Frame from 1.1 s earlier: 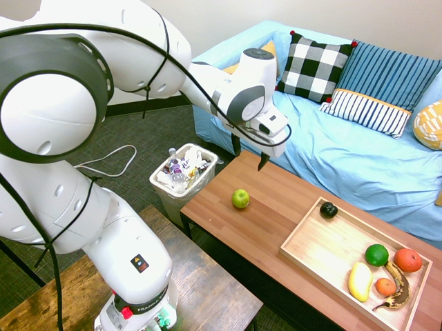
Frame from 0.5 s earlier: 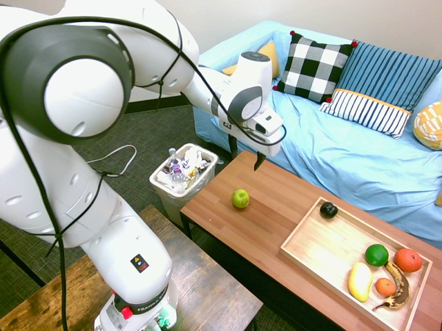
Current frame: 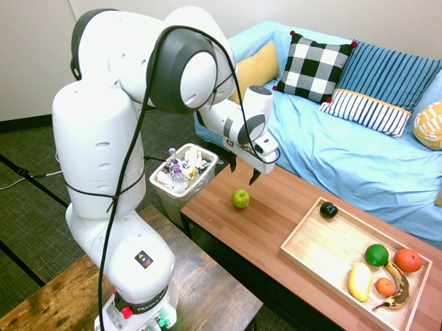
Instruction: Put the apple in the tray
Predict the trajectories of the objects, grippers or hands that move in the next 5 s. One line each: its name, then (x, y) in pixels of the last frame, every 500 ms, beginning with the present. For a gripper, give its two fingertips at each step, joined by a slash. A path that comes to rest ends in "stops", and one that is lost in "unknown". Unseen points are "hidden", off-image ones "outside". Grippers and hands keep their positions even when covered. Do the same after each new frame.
green apple: (240, 199) (240, 199) (240, 199) (240, 197) (257, 190) (284, 195) (308, 217) (332, 239) (339, 247) (336, 248) (334, 248)
gripper: (251, 181)/(235, 169) (250, 196)/(236, 184) (247, 204)/(233, 192) (246, 206)/(233, 194) (253, 194)/(242, 183) (299, 205)/(288, 191) (331, 237)/(320, 220) (343, 255)/(333, 236) (341, 260)/(331, 242) (337, 258)/(327, 241) (338, 258)/(326, 238)

